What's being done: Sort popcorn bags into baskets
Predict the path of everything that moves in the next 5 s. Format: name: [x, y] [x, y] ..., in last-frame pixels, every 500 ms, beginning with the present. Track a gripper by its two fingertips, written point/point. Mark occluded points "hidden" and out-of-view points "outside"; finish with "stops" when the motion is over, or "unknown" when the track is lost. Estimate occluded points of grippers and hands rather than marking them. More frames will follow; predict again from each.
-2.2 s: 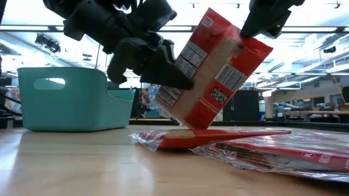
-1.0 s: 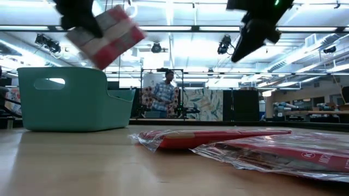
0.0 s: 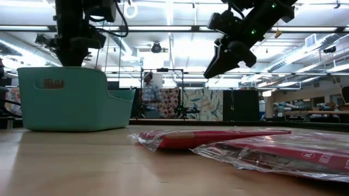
red popcorn bag: [210, 139] [210, 139] [210, 139] [210, 139] [210, 139] [210, 139] [210, 139] [205, 137] [202, 103] [184, 72] [139, 61]
red popcorn bag: [294, 155] [294, 155] [294, 155] [294, 155] [294, 155] [294, 155] [303, 154] [304, 154] [300, 154] [297, 154] [297, 154]
robot's left gripper: [73, 78]/[76, 79] [106, 58]/[108, 52] [99, 51]/[93, 42] [98, 54]/[91, 43] [115, 35]/[108, 25] [130, 54]/[121, 51] [142, 81]/[132, 82] [145, 81]/[136, 82] [145, 80]/[135, 83] [132, 30]/[124, 31] outside
robot's right gripper: [205, 78]/[204, 76] [200, 76]/[200, 75] [196, 65]/[194, 66] [200, 44]/[196, 46] [197, 71]/[193, 72] [187, 103]/[180, 101] [222, 125]/[195, 117] [226, 147]/[207, 132] [218, 130]/[217, 129] [199, 70]/[198, 69] [147, 56]/[146, 55]

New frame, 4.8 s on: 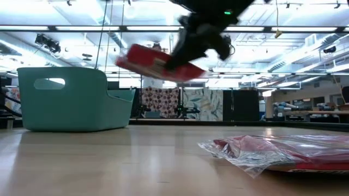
red popcorn bag: [159, 64] [109, 56] [84, 75] [85, 91] stops
red popcorn bag: [297, 154] [297, 154] [297, 154] [297, 154] [297, 154] [297, 154] [297, 154] [297, 154] [297, 154] [289, 141] [282, 134]
robot's left gripper: [111, 1]/outside outside outside outside outside [91, 1]/outside [100, 13]/[93, 9] outside [124, 6]/[121, 5] stops
robot's right gripper: [167, 67]/[167, 67] [120, 57]/[120, 56] [95, 73]/[94, 72] [103, 82]/[100, 74] [109, 71]/[107, 63] [150, 76]/[146, 70] [217, 75]/[207, 74] [286, 42]/[263, 55] outside [318, 143]/[304, 137] [286, 100]/[278, 97]

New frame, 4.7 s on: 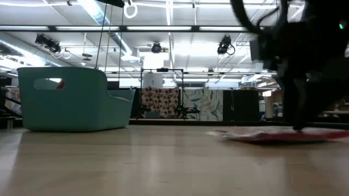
red popcorn bag: [285, 134] [280, 134] [276, 133] [270, 129] [252, 109] [225, 72] [206, 53] [185, 39] [119, 35] [81, 52] [71, 72]
robot's left gripper: [124, 5]/[120, 2] [124, 5]/[120, 2] [123, 6]/[119, 2] [118, 1]/outside [152, 38]/[140, 39] [182, 60]/[176, 67] [187, 61]/[186, 64] [172, 46]/[172, 46] [109, 38]/[110, 38] [76, 47]/[77, 48] [70, 71]/[72, 72]
robot's right gripper: [300, 133]/[290, 127] [294, 98]/[285, 95] [306, 137]/[287, 124] [293, 143]/[288, 139] [265, 100]/[265, 99] [236, 54]/[236, 54] [219, 33]/[219, 34] [209, 12]/[209, 15] [222, 10]/[222, 14] [222, 24]/[222, 26] [218, 17]/[218, 20]

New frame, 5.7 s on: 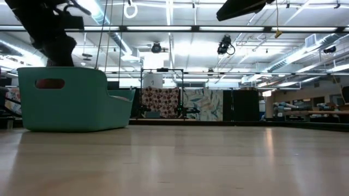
robot's left gripper: [69, 72]/[75, 76] [79, 38]/[82, 35] [74, 41]/[75, 38] [73, 52]/[73, 51] [77, 39]/[77, 38] [97, 11]/[97, 11] [110, 32]/[110, 32] [98, 27]/[98, 27] [97, 31]/[96, 30] [97, 42]/[96, 41] [97, 42]/[96, 41]
robot's right gripper: [218, 17]/[218, 20] [224, 30]/[224, 32] [235, 31]/[235, 36] [242, 37]/[242, 42] [246, 33]/[246, 39] [257, 5]/[253, 12] [262, 25]/[258, 32] [265, 31]/[261, 37] [268, 28]/[264, 34] stops

